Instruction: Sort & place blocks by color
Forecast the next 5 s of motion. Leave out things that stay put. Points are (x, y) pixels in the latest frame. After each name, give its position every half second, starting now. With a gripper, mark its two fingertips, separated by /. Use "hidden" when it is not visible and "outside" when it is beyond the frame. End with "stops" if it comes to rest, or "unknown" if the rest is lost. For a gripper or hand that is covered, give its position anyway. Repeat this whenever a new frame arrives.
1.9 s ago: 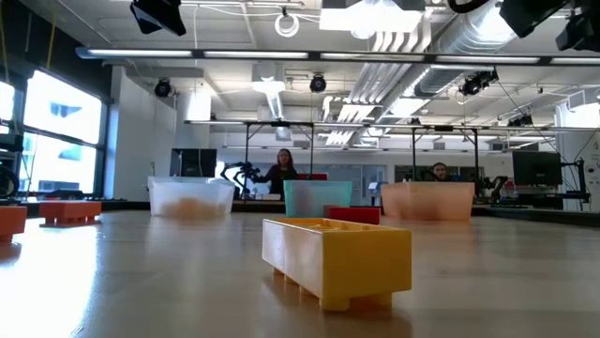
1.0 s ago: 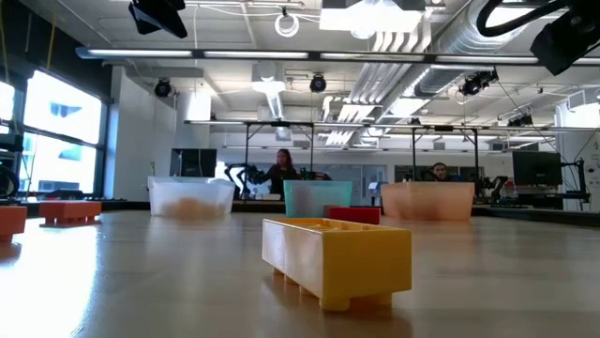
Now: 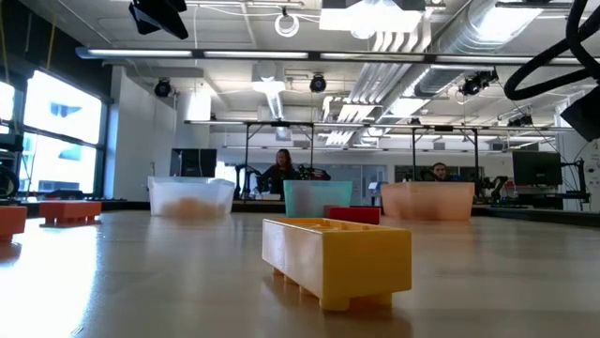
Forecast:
yellow block: hidden hidden hidden (549, 143) (409, 93) (298, 40) (269, 18) (267, 17) (271, 25) stops
robot's left gripper: (185, 36)/(183, 13) (186, 37)/(184, 15) (187, 37)/(185, 16) (188, 37)/(185, 17) (205, 27)/(197, 10) (225, 11)/outside (237, 10)/(232, 1) (259, 30)/(258, 30) (277, 26)/(277, 27) stops
robot's right gripper: outside outside outside (554, 140)/(557, 146) (377, 81)/(386, 91) (293, 32)/(300, 45) (265, 7)/(271, 19) (265, 7)/(270, 19) (269, 14)/(274, 26) stops

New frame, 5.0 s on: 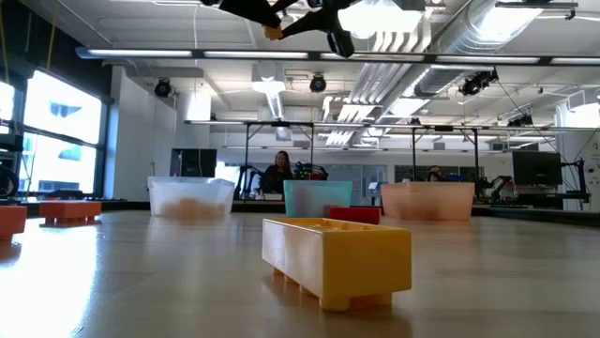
yellow block: (272, 26) (269, 19) (262, 27) (248, 43) (214, 85) (205, 112) (201, 153) (199, 170) (194, 198) (192, 205) (190, 205)
robot's left gripper: (280, 25)/(279, 26) (277, 27)/(276, 31) (278, 27)/(277, 29) (255, 52)/(253, 55) (215, 96)/(213, 97) (204, 117)/(205, 117) (197, 162)/(198, 162) (193, 180)/(194, 180) (181, 180)/(187, 180) (160, 171)/(167, 170) (162, 126)/(174, 122)
robot's right gripper: (269, 15)/(274, 27) (267, 10)/(272, 22) (266, 7)/(275, 28) (266, 6)/(279, 38) (267, 7)/(279, 38) outside/(277, 33) outside/(279, 33) (267, 1)/(279, 34) stops

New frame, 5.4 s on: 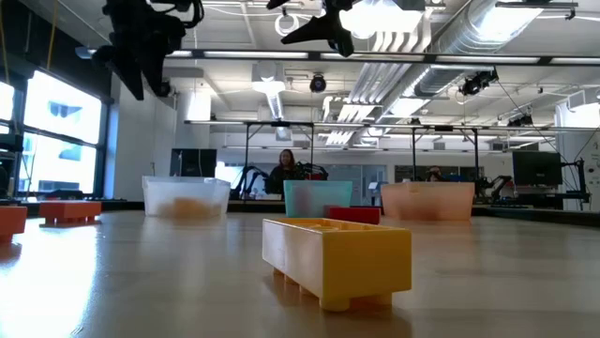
orange block: (70, 212) (70, 212) (70, 212) (70, 212) (70, 212) (71, 212) (73, 212) (74, 212) (84, 209) (122, 197) (186, 130)
robot's left gripper: (142, 99)/(156, 93) (98, 117)/(118, 112) (78, 142)/(105, 139) (69, 153)/(100, 151) (75, 173)/(106, 174) (63, 186)/(95, 191) (53, 199)/(86, 208) (49, 211)/(79, 222) (60, 214)/(71, 219) (103, 205)/(112, 205) (189, 144)/(194, 131)
robot's right gripper: (268, 9)/(282, 40) (273, 16)/(286, 46) (279, 22)/(292, 51) (281, 24)/(293, 53) (284, 25)/(296, 54) (292, 30)/(302, 58) (300, 33)/(307, 61) (300, 33)/(307, 61) (300, 33)/(308, 61) (299, 32)/(307, 60) outside/(285, 29)

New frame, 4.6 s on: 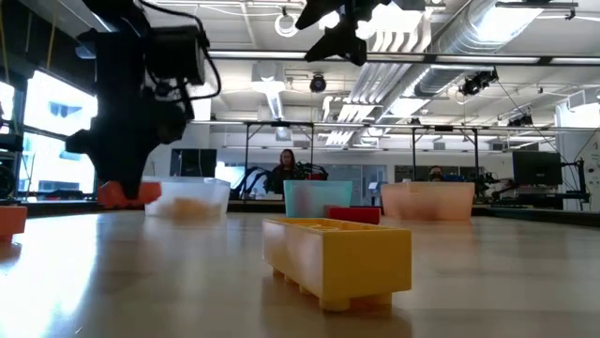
orange block: (129, 194) (197, 112) hidden hidden hidden hidden hidden hidden (284, 15) (307, 54) (314, 98)
robot's left gripper: (119, 199)/(127, 197) (201, 126)/(204, 110) (224, 5)/outside outside outside outside outside outside (286, 6)/outside (289, 32)/(286, 1) (284, 63)/(286, 33)
robot's right gripper: (299, 29)/(306, 58) outside/(280, 21) outside outside outside outside outside outside outside (302, 47)/(302, 54) (307, 96)/(310, 99)

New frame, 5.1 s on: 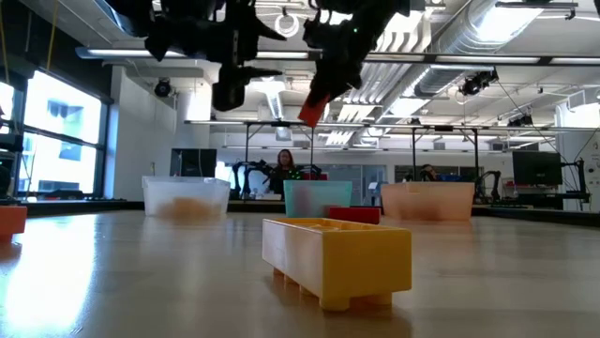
orange block: (315, 107) (321, 139) (327, 171) (330, 180) (330, 186) stops
robot's left gripper: (282, 71)/(285, 42) (255, 121)/(266, 98) (215, 144)/(228, 124) (144, 155)/(157, 138) (79, 157)/(87, 140) (39, 158)/(42, 144) (65, 163)/(63, 154) (91, 164)/(87, 157) stops
robot's right gripper: (309, 105)/(312, 107) (318, 146)/(321, 146) (322, 171)/(326, 171) (324, 178)/(328, 178) (322, 174)/(331, 175) (316, 144)/(328, 152) (331, 136)/(342, 145) (353, 135)/(361, 143) (349, 141)/(359, 147) (342, 174)/(352, 177) (351, 215)/(361, 211)

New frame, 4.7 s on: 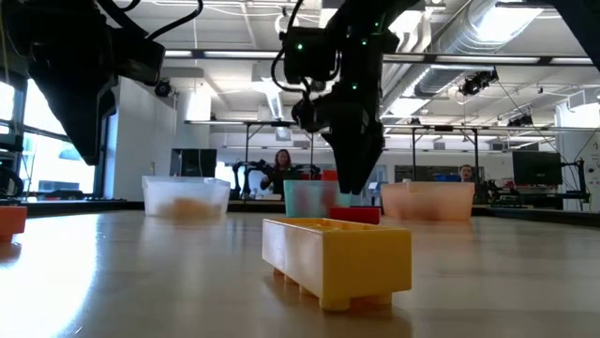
red block: (354, 217) (354, 217) (360, 217) (377, 192) (397, 172) (417, 155) (426, 158) (429, 174) (428, 188) (427, 200) (427, 200)
robot's left gripper: (94, 164)/(89, 157) (93, 164)/(89, 157) (93, 164)/(89, 157) (93, 164)/(89, 157) (94, 164)/(90, 157) (97, 163)/(98, 155) (99, 162)/(103, 152) (101, 162)/(105, 152) (104, 161)/(109, 150) (104, 161)/(109, 150) (115, 160)/(120, 150)
robot's right gripper: (345, 192)/(355, 192) (352, 220)/(362, 216) (362, 225)/(367, 222) (387, 205)/(391, 202) (397, 156)/(402, 152) (419, 150)/(424, 147) (429, 164)/(436, 162) (432, 179)/(438, 177) (434, 179)/(445, 174) (426, 152)/(441, 149) (408, 115)/(429, 118)

